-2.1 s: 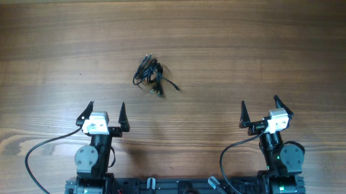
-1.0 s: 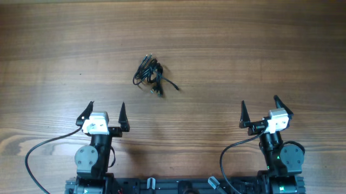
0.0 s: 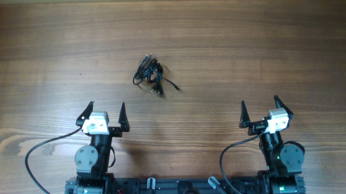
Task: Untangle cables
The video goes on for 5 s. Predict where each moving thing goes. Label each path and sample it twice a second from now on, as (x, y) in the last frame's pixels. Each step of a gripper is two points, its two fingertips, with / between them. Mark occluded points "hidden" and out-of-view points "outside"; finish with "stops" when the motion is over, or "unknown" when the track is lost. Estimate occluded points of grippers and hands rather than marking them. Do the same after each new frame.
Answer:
robot's left gripper: (93, 102)/(122, 103) (93, 102)/(122, 103) (93, 102)/(122, 103) (85, 98)/(117, 99) (75, 84)/(112, 89) (116, 68)/(142, 70) (130, 72)/(152, 69) (128, 72)/(149, 64) stops

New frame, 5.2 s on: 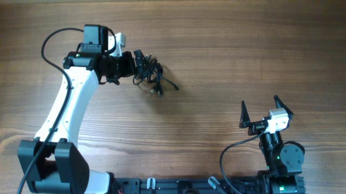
robot's left gripper: (126, 72)/(149, 64) (126, 72)/(149, 64) (127, 70)/(149, 63) (119, 50)/(141, 44) (125, 53)/(149, 56) (127, 39)/(150, 48) (135, 52)/(154, 59) (149, 52)/(161, 58) (147, 53)/(164, 63) (146, 53)/(164, 64) (155, 47)/(174, 60)

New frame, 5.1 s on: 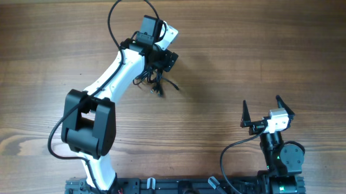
robot's left gripper: (153, 46)/(173, 60) (151, 46)/(170, 59) (144, 55)/(163, 66) (151, 49)/(168, 61) (148, 51)/(167, 63) (153, 53)/(170, 65) (143, 50)/(164, 59) (143, 52)/(162, 61) (162, 55)/(173, 65) (159, 46)/(172, 56) (145, 64)/(150, 67)

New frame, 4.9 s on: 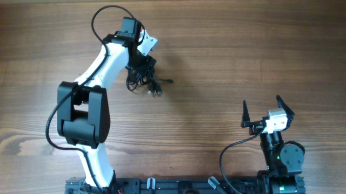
tangled black cable bundle: (145, 77) (147, 70) (156, 50) (150, 53) (152, 59) stops
robot's left gripper: (140, 63)/(152, 69) (152, 58)/(153, 59) (155, 34)/(156, 34) (145, 40)/(146, 40) (143, 42)/(153, 38) (143, 42)/(155, 39) (142, 44)/(156, 40) stops

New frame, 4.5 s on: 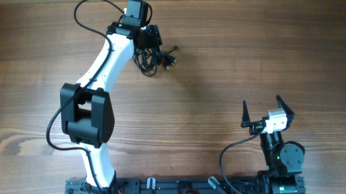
robot's left gripper: (141, 43)/(158, 38) (141, 43)/(158, 38) (141, 43)/(158, 38) (142, 43)/(156, 39) (146, 42)/(153, 40) (141, 45)/(158, 40) (143, 47)/(163, 42) (144, 47)/(162, 42) (136, 39)/(159, 33) (133, 39)/(159, 33) (140, 47)/(162, 41)
robot's right gripper: (244, 102)/(275, 96) (244, 102)/(275, 96) (244, 102)/(275, 96) (244, 102)/(275, 96) (244, 102)/(275, 96) (244, 102)/(275, 96) (244, 102)/(275, 96) (242, 102)/(273, 94) (236, 107)/(267, 92) (237, 95)/(266, 80) (228, 87)/(234, 84)

